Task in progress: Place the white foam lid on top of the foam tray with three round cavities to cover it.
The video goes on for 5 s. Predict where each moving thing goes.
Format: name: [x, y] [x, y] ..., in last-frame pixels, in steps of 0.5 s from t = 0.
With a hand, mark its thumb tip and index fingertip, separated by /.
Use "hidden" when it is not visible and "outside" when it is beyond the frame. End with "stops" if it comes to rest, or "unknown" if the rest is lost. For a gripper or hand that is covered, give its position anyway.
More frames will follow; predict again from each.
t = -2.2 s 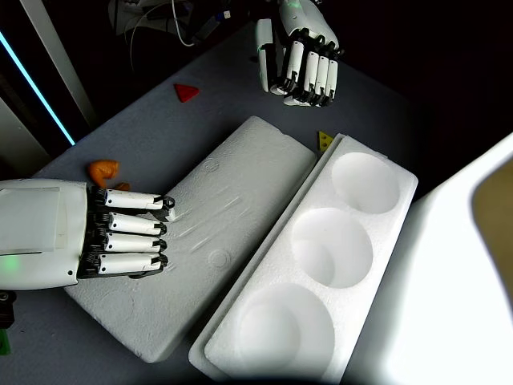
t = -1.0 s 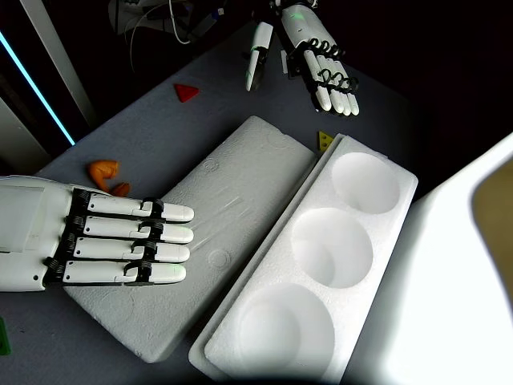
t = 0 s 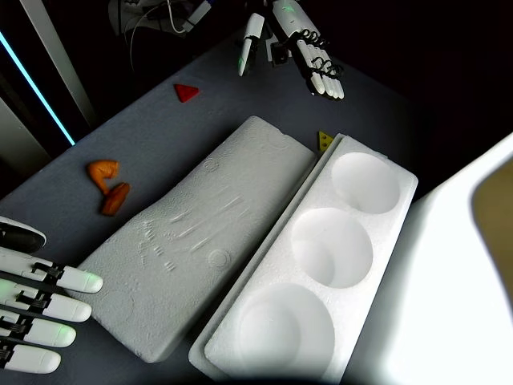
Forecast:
left robot hand: [45, 240]/[103, 284] [20, 255]/[64, 321] [9, 269]/[53, 345] [10, 275]/[58, 353] [14, 275]/[65, 354] [25, 274]/[80, 349] [49, 270]/[107, 334] [49, 275]/[106, 341] [51, 277]/[108, 343] [61, 272]/[117, 338] [70, 268]/[126, 333]
right robot hand: [240, 75]/[322, 93] [234, 83]/[311, 106] [235, 90]/[309, 117] [237, 96]/[308, 125] [238, 102]/[305, 133] [242, 106]/[307, 136] [248, 106]/[313, 134] [246, 107]/[310, 135] [238, 111]/[300, 142] [236, 116]/[299, 146] [237, 120]/[302, 149]

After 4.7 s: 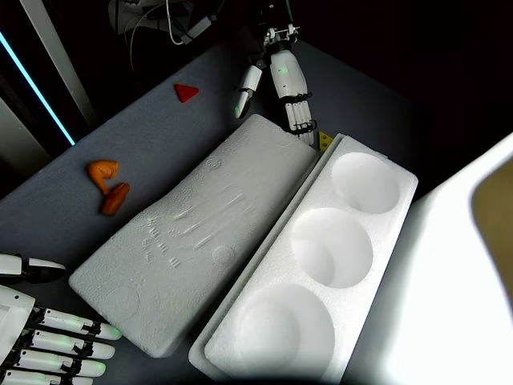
white foam lid: [197, 233] [201, 233] [202, 226] [199, 223] [193, 218] [189, 209] [194, 199] [203, 192] [213, 189] [206, 186] [218, 187]
left robot hand: [66, 269]/[122, 334] [73, 267]/[128, 332] [72, 262]/[127, 327] [68, 265]/[122, 324] [61, 261]/[116, 320] [53, 253]/[111, 314] [51, 244]/[113, 307] [55, 237]/[120, 304] [60, 237]/[129, 305] [51, 231]/[123, 305] [63, 233]/[136, 307]
right robot hand: [237, 118]/[301, 148] [236, 121]/[302, 149] [242, 116]/[304, 142] [242, 111]/[305, 135] [240, 103]/[304, 128] [239, 92]/[304, 117] [244, 81]/[312, 104] [252, 73]/[323, 92] [259, 68]/[331, 83] [255, 61]/[328, 75] [263, 61]/[336, 69]

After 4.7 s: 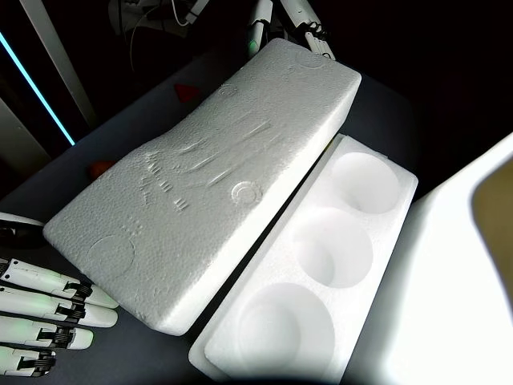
white foam lid: [202, 184] [229, 188] [256, 196] [277, 222] [286, 234] [300, 241] [313, 249] [321, 255] [329, 266] stops
left robot hand: [46, 228]/[119, 304] [75, 237]/[148, 309] [106, 245]/[185, 314] [136, 251]/[237, 323] [138, 271]/[234, 351] [135, 294]/[225, 381] [154, 298]/[240, 383] [165, 309]/[251, 383] [177, 328]/[258, 383] stops
right robot hand: [252, 59]/[325, 72] [270, 62]/[344, 67] [285, 71]/[359, 71] [287, 95]/[360, 105] [299, 101]/[374, 105] [314, 102]/[395, 100] [322, 113]/[400, 112] [326, 122]/[404, 120] [328, 127]/[408, 125] stops

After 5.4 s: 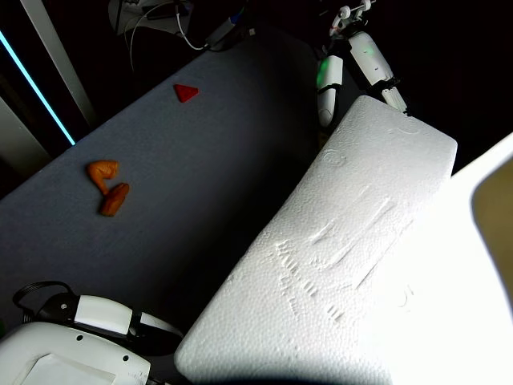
white foam lid: [333, 272] [332, 274] [331, 274] [330, 270] [328, 266] [323, 263] [321, 261] [329, 266] [342, 274] [347, 278] [347, 278]
left robot hand: [184, 339]/[265, 383] [183, 335]/[268, 383] [179, 342]/[263, 383] [177, 343]/[259, 383] [172, 343]/[253, 383] [164, 348]/[245, 383] [160, 353]/[241, 383] [173, 349]/[254, 383] [193, 338]/[278, 383] [198, 336]/[285, 383] [179, 345]/[261, 383]
right robot hand: [325, 126]/[406, 126] [324, 127]/[406, 126] [323, 127]/[406, 125] [325, 124]/[411, 122] [327, 123]/[411, 121] [326, 123]/[412, 121] [325, 122]/[412, 120] [325, 120]/[414, 122] [325, 116]/[417, 124] [324, 111]/[419, 124] [323, 105]/[422, 119]

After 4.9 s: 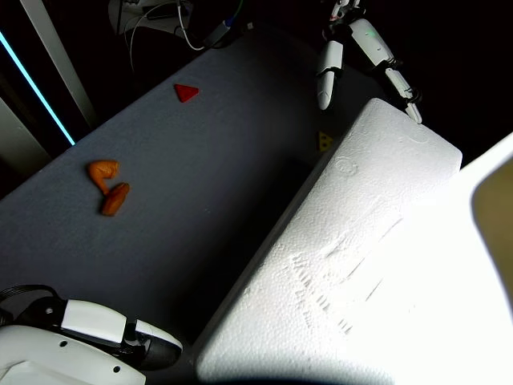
white foam lid: [347, 278] [347, 278] [347, 278] [349, 280] [339, 276] [336, 274] [344, 276] [342, 274] [342, 274] [342, 274] [354, 281]
left robot hand: [182, 349]/[265, 383] [175, 319]/[265, 367] [181, 272]/[296, 323] [201, 262]/[309, 319] [189, 260]/[292, 314] [178, 262]/[279, 315] [184, 271]/[286, 324] [199, 255]/[305, 306] [192, 251]/[298, 298] [186, 246]/[292, 290] [188, 251]/[289, 306]
right robot hand: [323, 110]/[421, 124] [322, 92]/[427, 107] [319, 82]/[431, 99] [316, 100]/[421, 111] [302, 96]/[401, 109] [292, 87]/[394, 100] [299, 83]/[402, 91] [309, 85]/[415, 93] [305, 81]/[412, 85] [301, 76]/[408, 76] [290, 97]/[389, 110]

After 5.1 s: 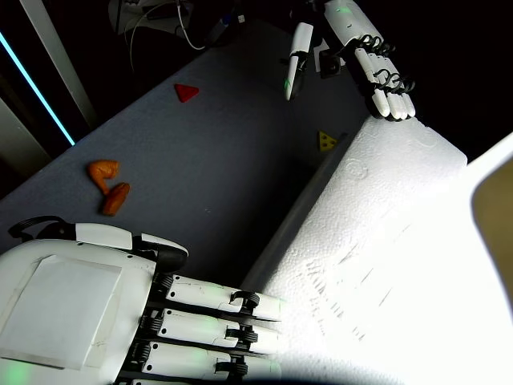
white foam lid: [357, 283] [344, 276] [347, 277] [347, 277] [347, 277] [347, 277] [347, 277] [346, 277] [341, 277] [338, 274] [333, 277]
left robot hand: [188, 253]/[289, 310] [185, 243]/[287, 291] [175, 246]/[276, 296] [168, 242]/[269, 290] [155, 255]/[250, 320] [154, 313]/[232, 374] [155, 343]/[225, 383] [155, 336]/[231, 383] [148, 328]/[223, 383] [146, 325]/[220, 383] [144, 330]/[223, 383]
right robot hand: [288, 100]/[386, 115] [283, 92]/[378, 103] [286, 79]/[386, 82] [292, 64]/[400, 61] [304, 56]/[417, 50] [317, 82]/[419, 84] [320, 99]/[414, 112] [314, 108]/[411, 120] [306, 101]/[407, 111] [306, 101]/[405, 110] [305, 107]/[397, 116]

